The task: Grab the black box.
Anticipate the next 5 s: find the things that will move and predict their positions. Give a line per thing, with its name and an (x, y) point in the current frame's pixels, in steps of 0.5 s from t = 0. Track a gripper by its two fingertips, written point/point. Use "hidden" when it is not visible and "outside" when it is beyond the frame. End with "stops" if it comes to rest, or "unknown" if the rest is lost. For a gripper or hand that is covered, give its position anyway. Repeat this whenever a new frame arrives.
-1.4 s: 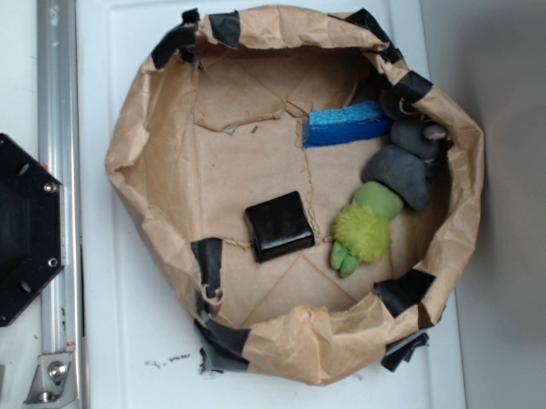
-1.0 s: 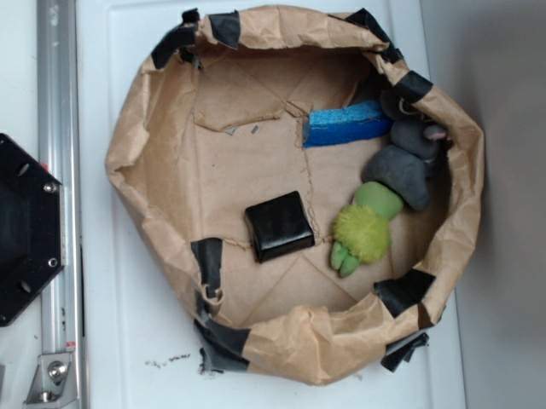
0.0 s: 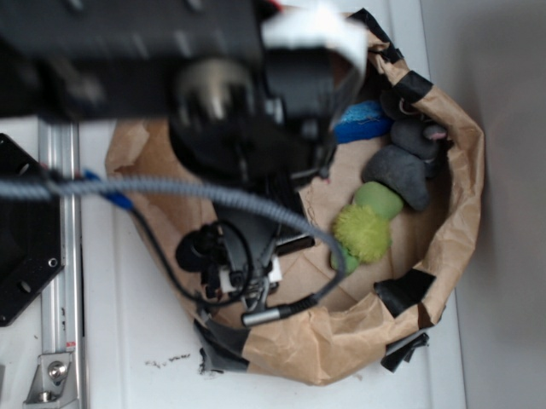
black box: (279, 226) (279, 226) (279, 226) (279, 226) hidden hidden hidden hidden hidden hidden (266, 220)
robot gripper: (254, 305)/(269, 175) (256, 306)/(267, 189) (245, 319)/(252, 209) (267, 316)/(270, 207) (298, 284)/(301, 180) (306, 292)/(308, 192) (314, 300)/(314, 204) (294, 290)/(286, 187) (294, 279)/(282, 166) (292, 282)/(285, 175) (289, 284)/(289, 184)

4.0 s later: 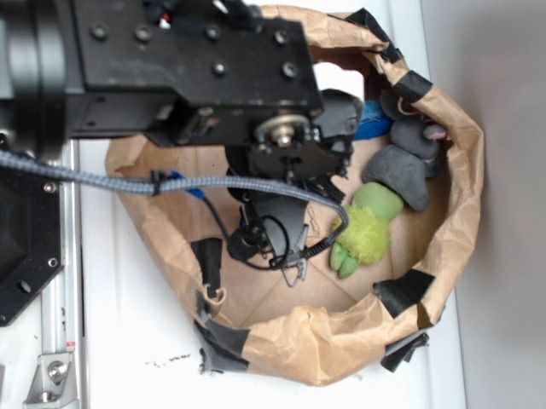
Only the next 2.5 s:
robot gripper: (294, 279)/(282, 166) (292, 282)/(285, 175) (289, 284)/(289, 184) (288, 284)/(286, 181) (287, 281)/(280, 170) (287, 279)/(275, 162)

